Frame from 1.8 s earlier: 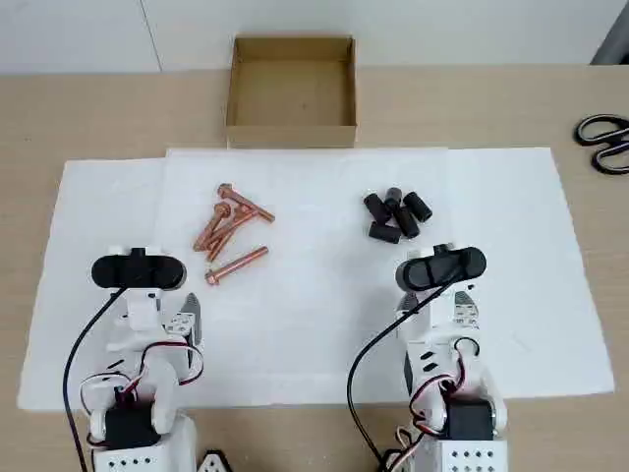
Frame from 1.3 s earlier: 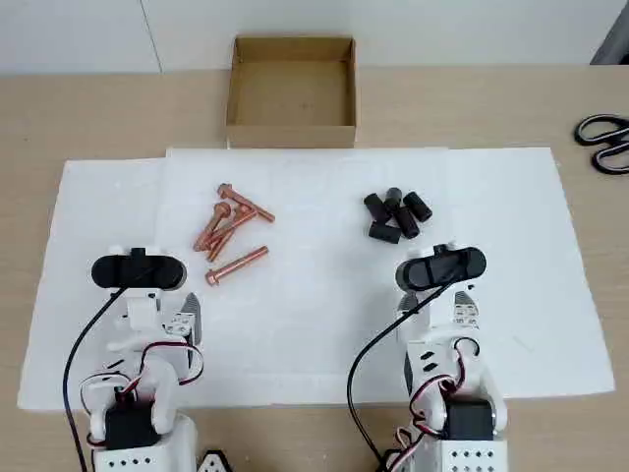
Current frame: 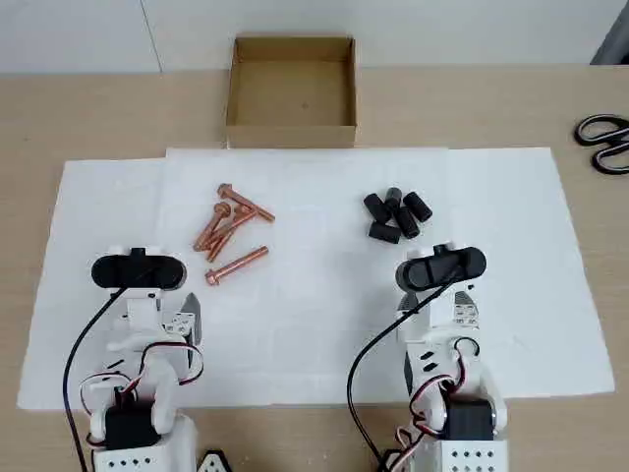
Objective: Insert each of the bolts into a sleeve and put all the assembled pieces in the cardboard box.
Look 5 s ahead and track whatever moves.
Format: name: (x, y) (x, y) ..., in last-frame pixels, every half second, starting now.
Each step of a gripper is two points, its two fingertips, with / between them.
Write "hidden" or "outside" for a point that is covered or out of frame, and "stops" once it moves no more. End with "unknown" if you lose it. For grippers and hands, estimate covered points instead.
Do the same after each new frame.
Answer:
left gripper: (187, 294)/(193, 293) (187, 294)/(193, 293) (191, 293)/(197, 292) (194, 292)/(200, 291) (195, 292)/(200, 291) (171, 288)/(177, 288) (124, 267)/(132, 266) (112, 229)/(120, 227) (131, 227)/(139, 224) (142, 238)/(149, 236) (144, 243)/(152, 241)
right gripper: (410, 279)/(418, 277) (410, 279)/(418, 277) (410, 279)/(418, 277) (410, 279)/(418, 277) (415, 281)/(427, 278) (486, 277)/(520, 279) (562, 263)/(615, 287) (511, 256)/(570, 255) (417, 214)/(473, 199) (388, 208)/(437, 199) (413, 203)/(454, 199)

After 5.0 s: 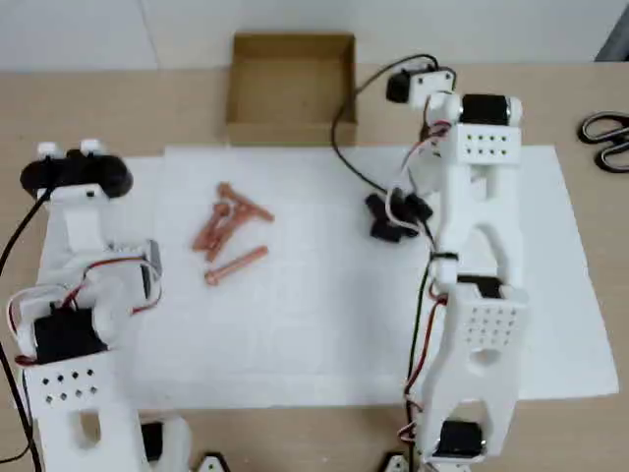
black sleeve: (377, 208) (380, 209) (378, 209) (366, 213) (360, 216) stops
black sleeve: (395, 202) (389, 207) (394, 204) (387, 209) (382, 213) stops
right gripper: (413, 203)/(454, 199) (389, 208)/(432, 203) (405, 206)/(445, 203) (412, 209)/(451, 206) (415, 212)/(454, 211) (420, 215)/(458, 216) (422, 225)/(458, 227) (413, 235)/(448, 235) (406, 234)/(438, 232) (405, 233)/(433, 231) (407, 232)/(430, 230)

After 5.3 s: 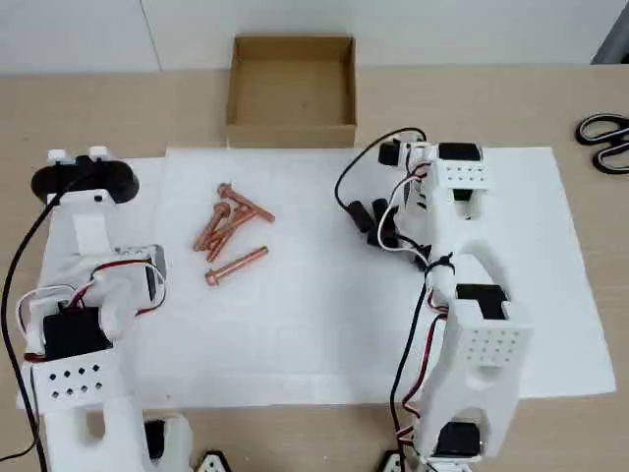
copper bolt: (212, 226) (212, 226) (211, 226) (209, 224) (209, 222) hidden hidden (145, 213) (124, 201) (170, 198) (217, 193)
left gripper: (149, 249)/(157, 247) (165, 242)/(174, 240) (196, 227)/(212, 228) (202, 220)/(221, 223) (197, 215)/(211, 217) (178, 206)/(192, 208) (160, 203)/(175, 204) (140, 201)/(156, 201) (117, 201)/(136, 199) (162, 188)/(180, 180) (212, 190)/(233, 179)
right gripper: (410, 231)/(430, 229) (413, 210)/(433, 207) (418, 210)/(439, 208) (423, 210)/(443, 208) (423, 211)/(443, 209) (423, 213)/(443, 211) (423, 213)/(444, 211) (427, 211)/(449, 207) (436, 205)/(462, 196) (400, 252)/(422, 241) (347, 274)/(365, 264)

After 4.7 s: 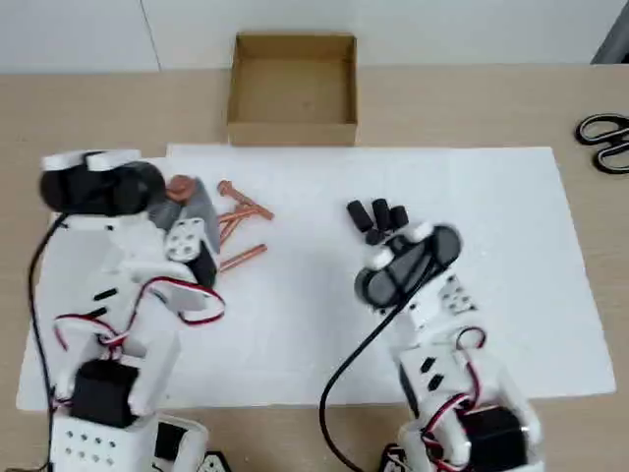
copper bolt: (181, 194) (241, 192) (285, 207) (289, 212) (294, 218) (298, 224) (303, 230) (307, 242) (311, 258) (313, 271) (334, 262)
left gripper: (176, 191)/(197, 180) (236, 189)/(258, 178) (281, 206)/(301, 199) (287, 213)/(306, 204) (292, 219)/(311, 209) (295, 225)/(315, 215) (299, 231)/(319, 222) (302, 242)/(322, 237) (304, 256)/(325, 258) (282, 249)/(322, 290) (197, 227)/(270, 223)
right gripper: (368, 277)/(387, 265) (333, 272)/(351, 263) (313, 274)/(329, 263) (309, 280)/(325, 266) (306, 284)/(321, 269) (306, 285)/(322, 270) (306, 285)/(322, 270) (306, 285)/(322, 270) (306, 284)/(321, 270) (307, 284)/(322, 269) (323, 269)/(343, 259)

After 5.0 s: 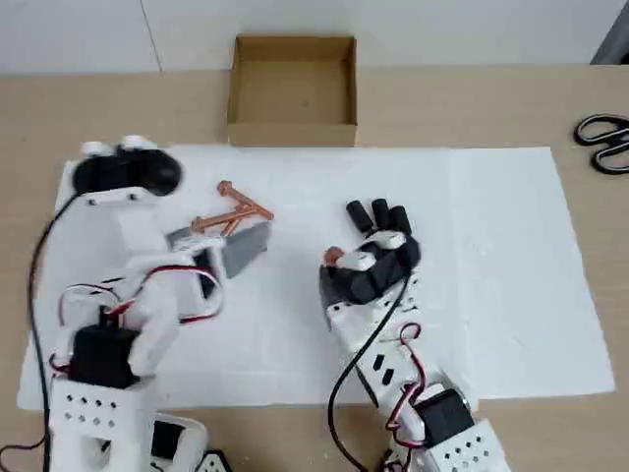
copper bolt: (334, 262) hidden hidden hidden hidden hidden (330, 102) (332, 102) stops
left gripper: (197, 227)/(270, 223) (152, 229)/(229, 211) (148, 242)/(223, 223) (151, 246)/(226, 228) (151, 246)/(226, 228) (152, 248)/(226, 230) (153, 252)/(227, 233) (154, 258)/(228, 241) (155, 264)/(229, 252) stops
right gripper: (323, 269)/(343, 259) (385, 196)/(406, 186) (357, 58)/(376, 50) (316, 63)/(333, 56) (306, 70)/(332, 62) (317, 54)/(352, 46) (345, 19)/(388, 13) (367, 40)/(418, 34) (386, 99)/(444, 90) (381, 138)/(436, 128) (358, 163)/(405, 152)

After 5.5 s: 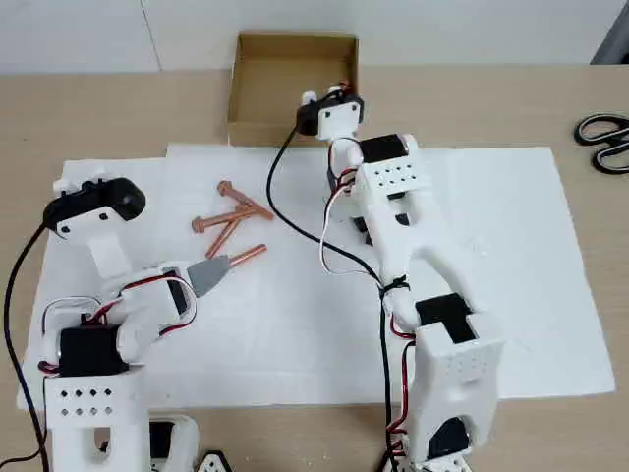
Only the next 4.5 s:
left gripper: (155, 266)/(229, 257) (155, 266)/(229, 257) (155, 266)/(229, 257) (145, 268)/(220, 258) (126, 270)/(200, 261) stops
right gripper: (335, 188)/(374, 177) (336, 214)/(372, 203) (339, 216)/(366, 204) (355, 195)/(375, 187) (389, 179)/(410, 173) (404, 220)/(425, 217) (400, 241)/(421, 237) (396, 262)/(417, 258) (396, 261)/(420, 257) (401, 258)/(431, 254)

